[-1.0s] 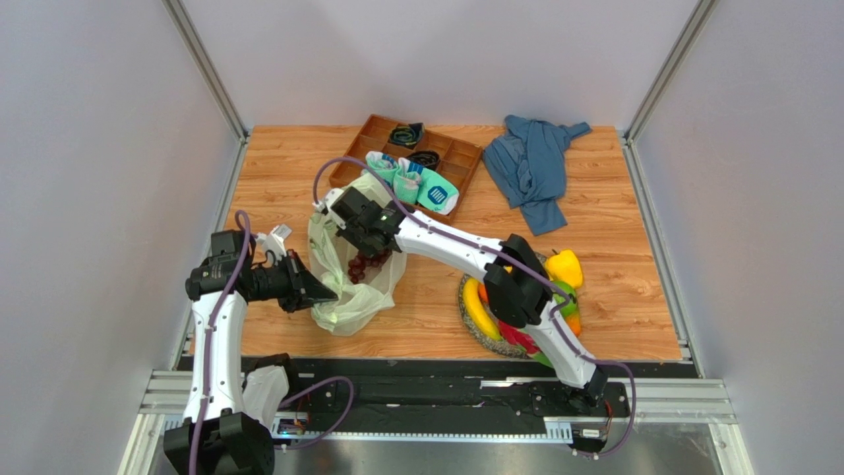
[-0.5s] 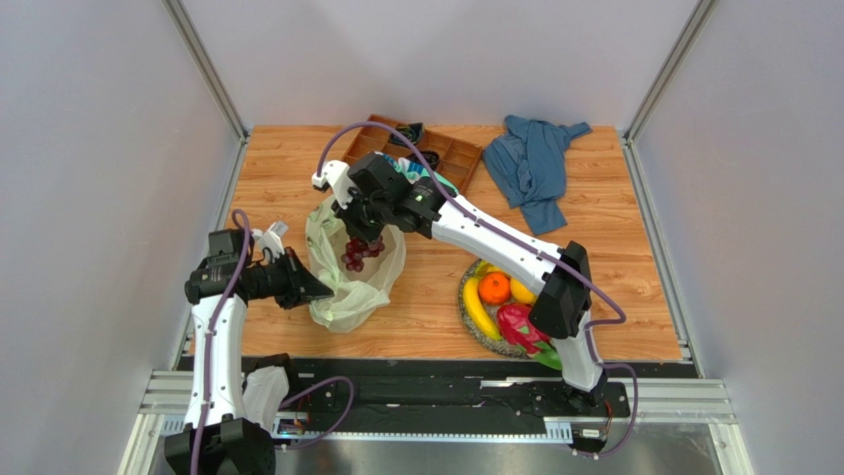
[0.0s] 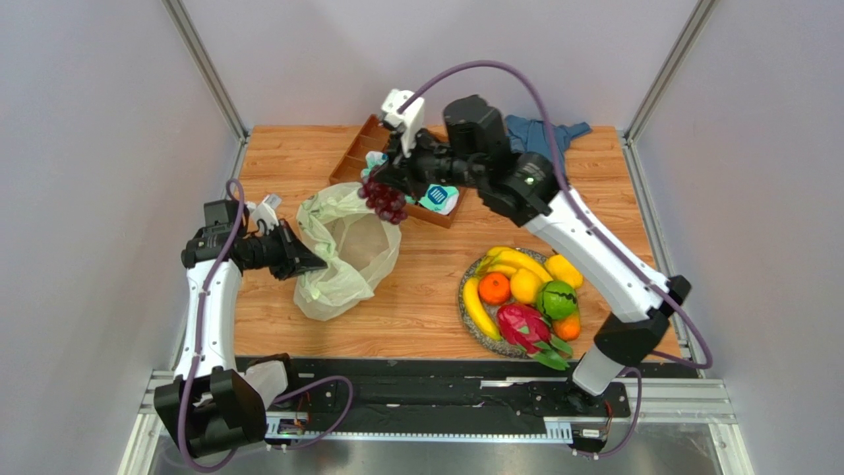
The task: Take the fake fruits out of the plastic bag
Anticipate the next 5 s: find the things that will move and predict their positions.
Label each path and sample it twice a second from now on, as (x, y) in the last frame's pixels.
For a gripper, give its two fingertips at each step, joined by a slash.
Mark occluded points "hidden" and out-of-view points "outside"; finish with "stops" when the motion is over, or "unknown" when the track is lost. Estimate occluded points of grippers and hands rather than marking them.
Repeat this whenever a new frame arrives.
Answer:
dark red grape bunch: (384, 199) (477, 240) (517, 274) (512, 273) (511, 282) stops
yellow bell pepper: (564, 269) (564, 269) hidden hidden hidden hidden hidden hidden (599, 260) (596, 259) (583, 261)
robot's left gripper: (326, 264)/(326, 264) (322, 244)/(322, 244) (319, 246)/(319, 246) (319, 252)/(319, 252) (319, 250)/(319, 250) (320, 249)/(320, 249) (320, 248)/(320, 248) (320, 249)/(321, 248) (315, 251)/(323, 244) stops
robot's right gripper: (375, 177)/(376, 177) (482, 211)/(483, 210) (514, 250)/(514, 250) (511, 256)/(511, 256) (511, 264)/(511, 264) (510, 279)/(520, 265) (500, 277)/(518, 251) (497, 270)/(519, 242) (580, 242)/(622, 236) (581, 261)/(617, 255) (574, 255)/(596, 250)

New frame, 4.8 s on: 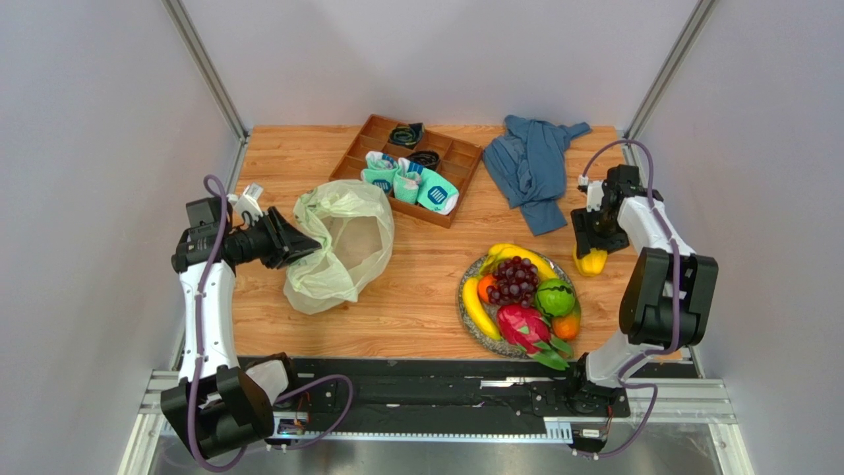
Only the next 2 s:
yellow bell pepper: (591, 257) (566, 269) (559, 272) stops
robot's left gripper: (313, 250)/(319, 244) (311, 249)/(318, 242) (311, 247)/(317, 241) (305, 252)/(322, 236) (283, 212)/(307, 202)
robot's right gripper: (581, 255)/(602, 252) (558, 269)/(578, 266) (545, 276)/(575, 275) (557, 253)/(589, 252) (596, 189)/(640, 192)

